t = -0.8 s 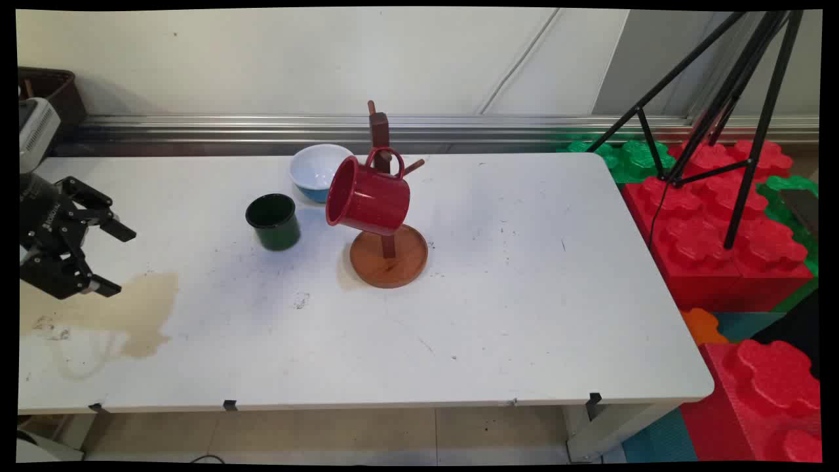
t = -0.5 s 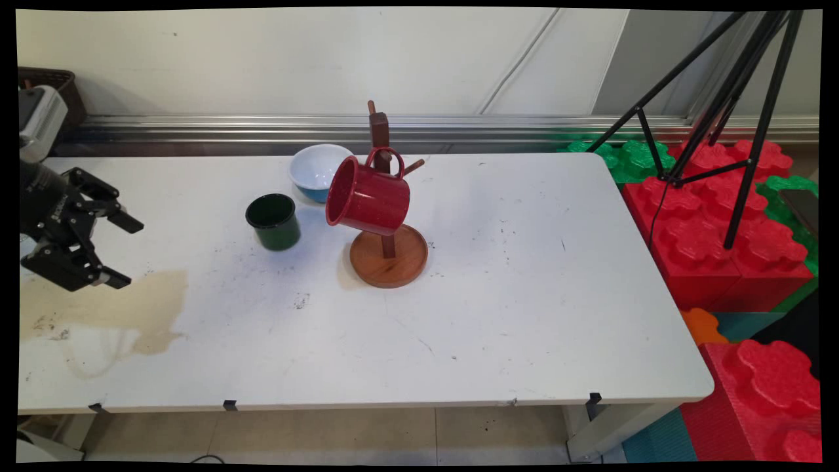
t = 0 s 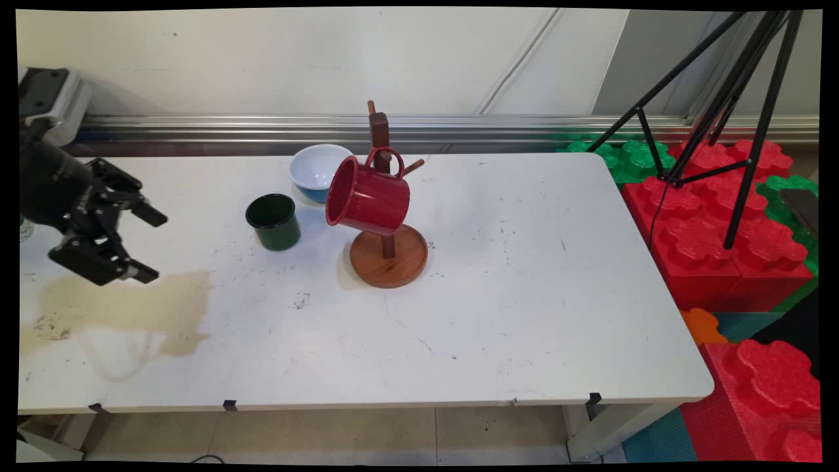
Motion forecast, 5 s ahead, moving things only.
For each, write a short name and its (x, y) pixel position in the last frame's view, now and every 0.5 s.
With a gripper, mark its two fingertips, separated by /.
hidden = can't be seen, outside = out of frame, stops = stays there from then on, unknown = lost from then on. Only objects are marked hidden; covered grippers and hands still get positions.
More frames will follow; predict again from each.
robot gripper: (165, 220)/(156, 277) (221, 210)/(219, 266) (277, 198)/(278, 249) (304, 185)/(318, 233) (338, 184)/(357, 228) (358, 187)/(379, 232) (366, 192)/(386, 226) (372, 202)/(378, 213) (367, 201)/(371, 210) (363, 209)/(366, 219) (360, 219)/(362, 229)

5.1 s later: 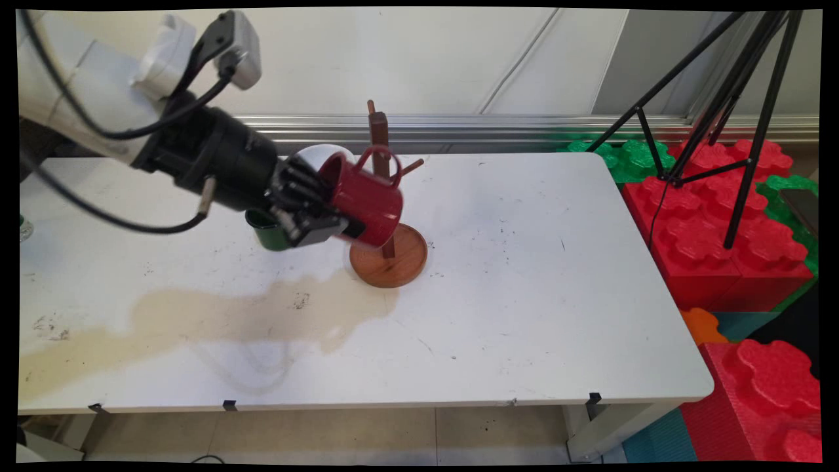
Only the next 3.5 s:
red mug: (358, 201) (297, 216) (250, 223) (237, 224) (228, 240) (225, 255) (237, 264) (246, 271)
robot gripper: (359, 220)/(362, 231) (295, 239)/(294, 249) (245, 245)/(243, 256) (232, 245)/(228, 256) (222, 259)/(218, 269) (220, 272)/(216, 282) (232, 280)/(228, 291) (241, 287)/(237, 298)

